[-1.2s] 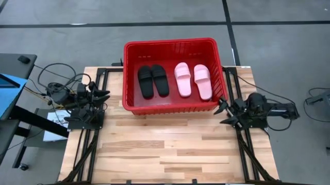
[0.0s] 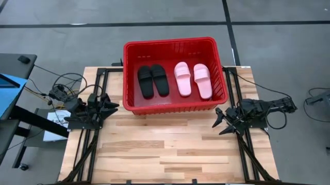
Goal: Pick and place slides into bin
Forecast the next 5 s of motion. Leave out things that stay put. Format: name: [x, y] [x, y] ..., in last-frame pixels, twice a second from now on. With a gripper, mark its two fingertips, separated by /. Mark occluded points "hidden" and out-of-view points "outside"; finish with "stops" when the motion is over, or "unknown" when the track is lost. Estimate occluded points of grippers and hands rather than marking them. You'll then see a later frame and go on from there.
robot's left gripper: [119, 105]/[118, 109] [120, 114]/[119, 118] [126, 122]/[124, 126] stops

